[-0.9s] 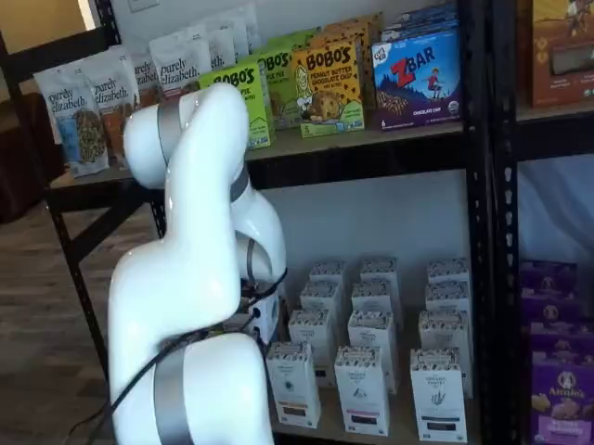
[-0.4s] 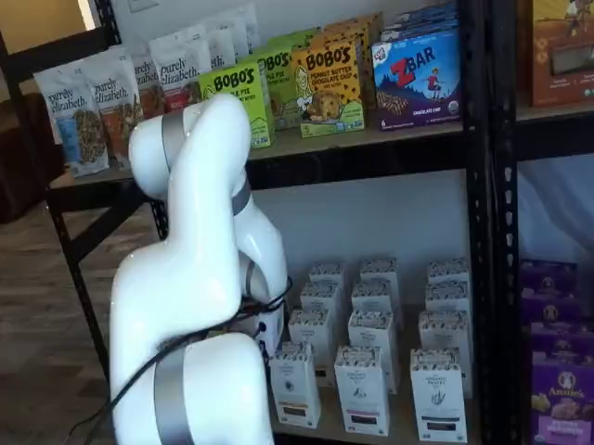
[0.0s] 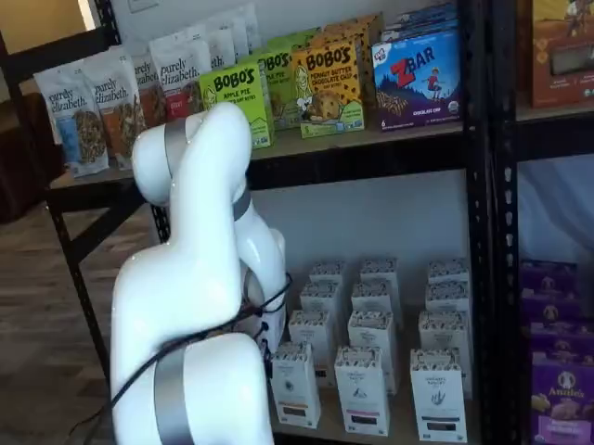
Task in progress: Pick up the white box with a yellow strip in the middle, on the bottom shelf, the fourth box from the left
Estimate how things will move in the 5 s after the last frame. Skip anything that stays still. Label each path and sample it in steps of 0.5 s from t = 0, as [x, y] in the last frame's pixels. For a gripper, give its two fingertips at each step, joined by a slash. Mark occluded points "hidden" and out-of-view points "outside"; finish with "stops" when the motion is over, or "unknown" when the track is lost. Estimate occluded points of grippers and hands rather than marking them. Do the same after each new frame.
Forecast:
gripper: [267, 367]/[277, 337] [273, 360]/[282, 331] [278, 359]/[287, 330] [284, 360]/[292, 331] [288, 363]/[296, 336] [288, 367]/[296, 340] [287, 371]/[295, 344] [287, 370]/[294, 348] [287, 370]/[292, 351] [288, 367]/[293, 351] [284, 369]/[289, 352]

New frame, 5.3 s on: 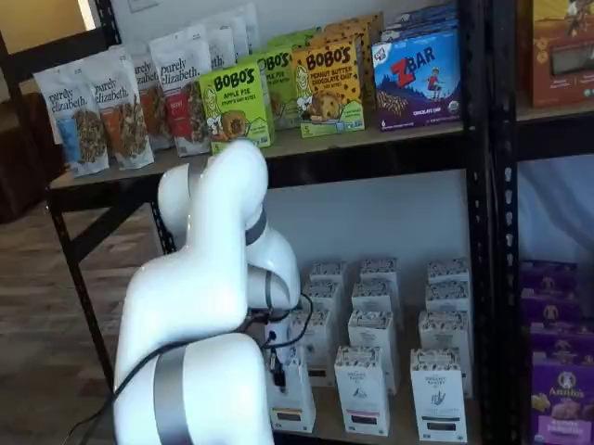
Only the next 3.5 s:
white box with yellow strip: [289, 389] [283, 397] [279, 403] [276, 405] [274, 406] [270, 402] [270, 389] [272, 378]
gripper: [280, 373]/[286, 356] [276, 382]/[282, 364] [271, 391]/[277, 372] [266, 393]/[272, 374] [264, 390]/[271, 370] [260, 386]/[267, 365] [261, 373]/[269, 353] [261, 350]/[269, 330]

